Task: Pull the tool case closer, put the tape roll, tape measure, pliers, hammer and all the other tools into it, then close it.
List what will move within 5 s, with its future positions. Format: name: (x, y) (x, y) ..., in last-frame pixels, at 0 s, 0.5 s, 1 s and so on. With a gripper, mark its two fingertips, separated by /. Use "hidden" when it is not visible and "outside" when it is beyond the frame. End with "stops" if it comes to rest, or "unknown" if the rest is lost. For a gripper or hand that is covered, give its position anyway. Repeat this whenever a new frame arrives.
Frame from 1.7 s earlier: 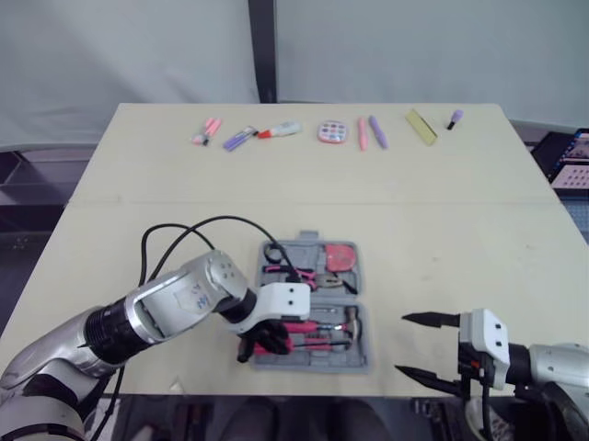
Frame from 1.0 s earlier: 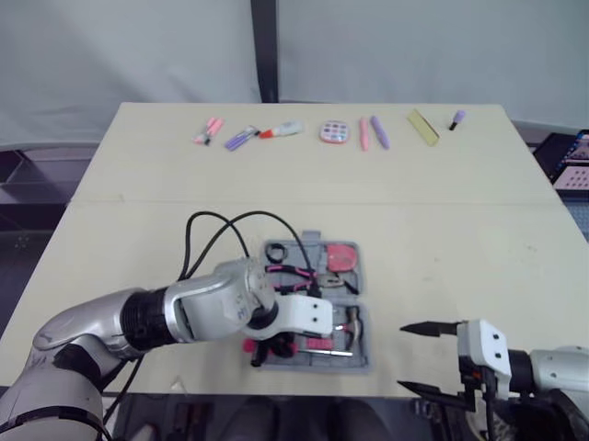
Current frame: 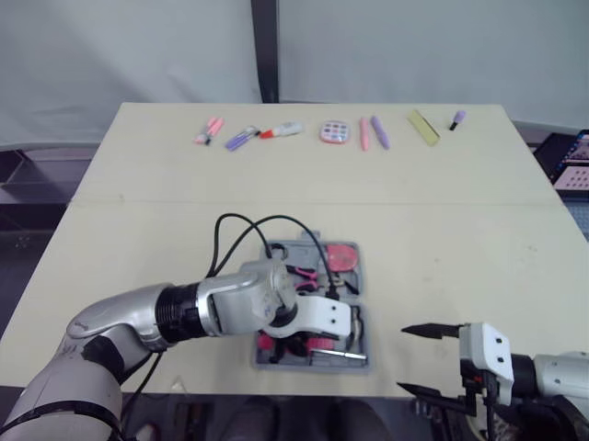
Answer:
left gripper: (300, 356)/(302, 343) (300, 358)/(302, 344) (301, 359)/(303, 346) (302, 365)/(302, 344) (304, 364)/(302, 336) (303, 344)/(303, 338) (304, 344)/(304, 340) (301, 347)/(301, 343) stops
right gripper: (400, 330)/(397, 383) (401, 330)/(397, 383) (402, 330)/(397, 382) (402, 330)/(398, 382) (403, 328)/(398, 381) (403, 325)/(397, 377) (402, 318)/(395, 371) (404, 316)/(398, 368) stops

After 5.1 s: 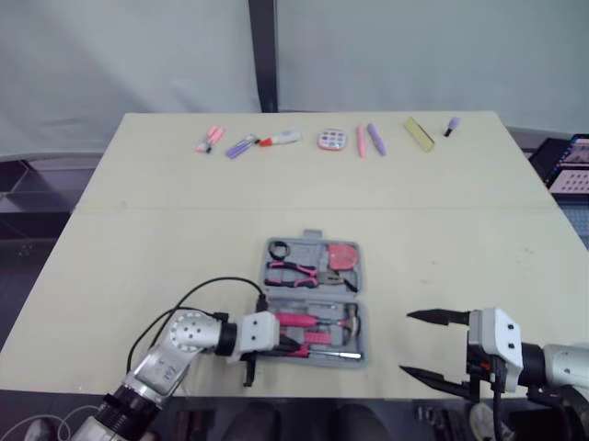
pink-handled screwdriver: (305, 350) (305, 350) (304, 350) (302, 350) (302, 351) (306, 352) (310, 358) (313, 372) (314, 380) stops
grey tool case: (310, 300) (310, 300) (308, 299) (307, 299) (306, 299) (308, 301) (311, 306) (315, 317) (316, 324) stops
left gripper: (300, 349)/(300, 345) (250, 322)/(250, 318) (230, 302)/(230, 298) (249, 296)/(249, 292) (260, 293)/(260, 290) (266, 293)/(266, 291) (268, 299)/(268, 296) (270, 310)/(270, 307) (270, 316)/(270, 314) (260, 315)/(260, 312) (248, 315)/(248, 311)
right gripper: (406, 314)/(399, 367) (404, 309)/(401, 332) (397, 304)/(396, 308) (377, 299)/(377, 301) (357, 293)/(357, 295) (354, 294)/(354, 296) (356, 298)/(356, 300) (359, 308)/(359, 311) (360, 315)/(360, 317) (367, 316)/(367, 319) (378, 311)/(378, 313)

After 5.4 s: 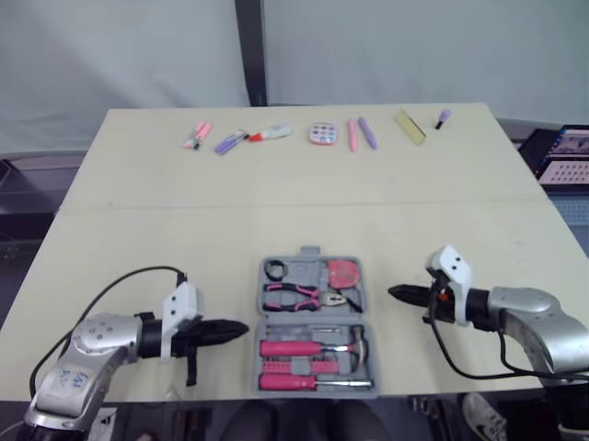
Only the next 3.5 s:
pink-handled screwdriver: (312, 382) (313, 382) (313, 382) (313, 382) (308, 383) (299, 386) hidden hidden
grey tool case: (315, 325) (315, 325) (315, 325) (315, 325) (310, 324) (308, 329) (311, 359) (309, 366)
left gripper: (248, 330)/(248, 326) (269, 348)/(268, 344) (274, 362)/(274, 358) (277, 368)/(277, 365) (278, 370)/(278, 366) (273, 361)/(272, 357) (194, 340)/(193, 336) (190, 323)/(189, 320)
right gripper: (388, 289)/(388, 292) (385, 270)/(369, 284) (369, 259)/(364, 263) (356, 260)/(350, 260) (344, 261)/(336, 259) (352, 276)/(338, 293) (361, 328)/(360, 373) (396, 321)/(389, 369)

